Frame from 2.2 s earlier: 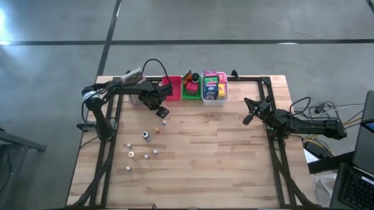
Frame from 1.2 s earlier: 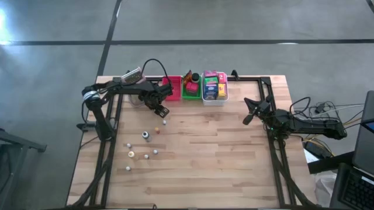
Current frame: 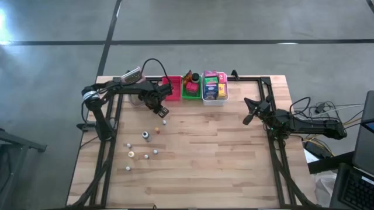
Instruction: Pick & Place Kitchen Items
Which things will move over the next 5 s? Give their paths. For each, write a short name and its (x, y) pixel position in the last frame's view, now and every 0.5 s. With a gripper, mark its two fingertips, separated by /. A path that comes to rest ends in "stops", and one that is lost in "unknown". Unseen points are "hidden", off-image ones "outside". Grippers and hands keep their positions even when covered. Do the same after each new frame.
robot's left gripper: (157, 108)/(159, 110) (157, 107)/(159, 109) (160, 107)/(162, 109) (167, 99)/(169, 101) (174, 84)/(175, 86) (173, 75)/(175, 77) (176, 80)/(177, 82) (171, 81)/(172, 84) stops

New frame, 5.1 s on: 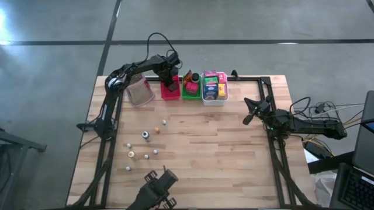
robot's left gripper: (169, 82)/(170, 84) (168, 81)/(170, 84) (167, 81)/(170, 84) (168, 79)/(170, 83) (166, 77)/(169, 81) (163, 74)/(166, 78) (165, 71)/(168, 76) (165, 83)/(167, 89) (162, 104)/(163, 110) (161, 114)/(162, 120) (165, 114)/(166, 120)

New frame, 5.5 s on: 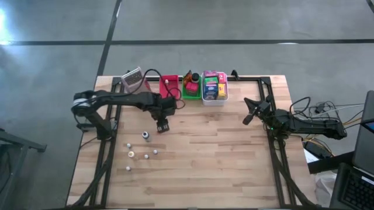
robot's left gripper: (166, 118)/(167, 123) (168, 119)/(169, 124) (168, 120)/(169, 125) (168, 121)/(169, 125) (168, 121)/(169, 124) (168, 121)/(169, 124) (168, 121)/(169, 124) (168, 121)/(169, 124) (169, 121)/(169, 124) (172, 116)/(173, 119) (177, 100)/(178, 103)

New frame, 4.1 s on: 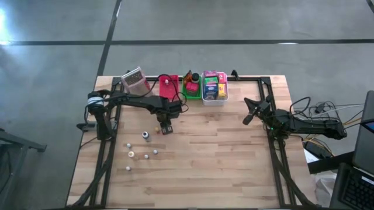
robot's left gripper: (169, 121)/(170, 124) (173, 113)/(174, 116) (177, 96)/(178, 99) (173, 82)/(175, 84) (174, 70)/(176, 73) (174, 77)/(175, 80) (174, 78)/(175, 80) (175, 79)/(176, 81) (174, 78)/(175, 81) (173, 79)/(174, 81) (174, 82)/(175, 84)

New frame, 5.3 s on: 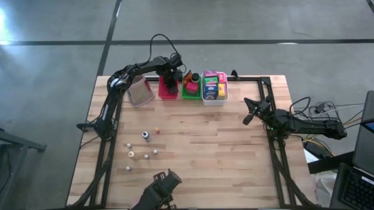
robot's left gripper: (173, 85)/(174, 87) (174, 84)/(175, 86) (174, 83)/(175, 87) (174, 83)/(175, 87) (175, 82)/(176, 86) (175, 80)/(177, 85) (172, 77)/(173, 82) (174, 79)/(176, 84) (169, 93)/(170, 99) (154, 108)/(156, 113) (160, 123)/(160, 129)

